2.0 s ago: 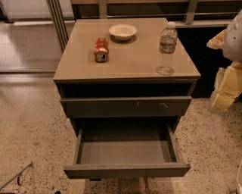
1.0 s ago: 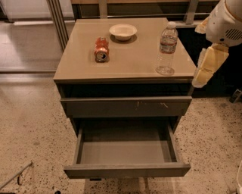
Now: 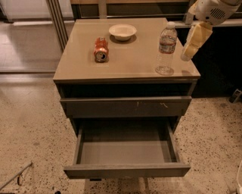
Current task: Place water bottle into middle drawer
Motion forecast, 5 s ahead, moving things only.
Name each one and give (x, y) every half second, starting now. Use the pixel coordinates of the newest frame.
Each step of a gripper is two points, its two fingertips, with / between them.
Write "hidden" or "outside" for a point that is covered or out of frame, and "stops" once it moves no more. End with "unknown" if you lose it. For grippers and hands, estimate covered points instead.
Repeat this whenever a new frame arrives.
robot gripper with yellow fingers: (185, 58)/(189, 13) (183, 58)/(188, 13) (180, 56)/(186, 14) (175, 54)/(183, 16) (169, 54)/(177, 20) (165, 56)/(171, 24) (160, 58)/(167, 28) (160, 56)/(166, 30) (160, 55)/(164, 33) (160, 55)/(165, 35) (163, 56)/(168, 36)

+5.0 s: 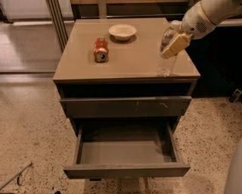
clear plastic water bottle: (169, 49) (170, 50) (169, 59) (172, 81) (168, 107) (163, 127) (161, 131) (155, 140) (154, 143) (152, 141) (149, 139)
robot gripper with yellow fingers: (163, 56)/(168, 36) (164, 57)/(169, 37) (163, 67)/(169, 45) (165, 88)/(171, 69) (162, 113)/(167, 95) (158, 132)/(161, 115) (156, 138)/(159, 120) (152, 147)/(150, 130) (151, 150)/(149, 133) (150, 149)/(147, 132) (147, 146)/(145, 130)

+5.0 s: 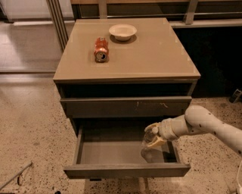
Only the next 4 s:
robot gripper with yellow fingers: (147, 146)/(145, 130) (145, 144)/(143, 129) (143, 142)/(143, 128) (142, 144)/(142, 130) (142, 145)/(142, 131) (142, 146)/(141, 132) (142, 146)/(141, 132) (143, 147)/(142, 130) (144, 151)/(144, 125)

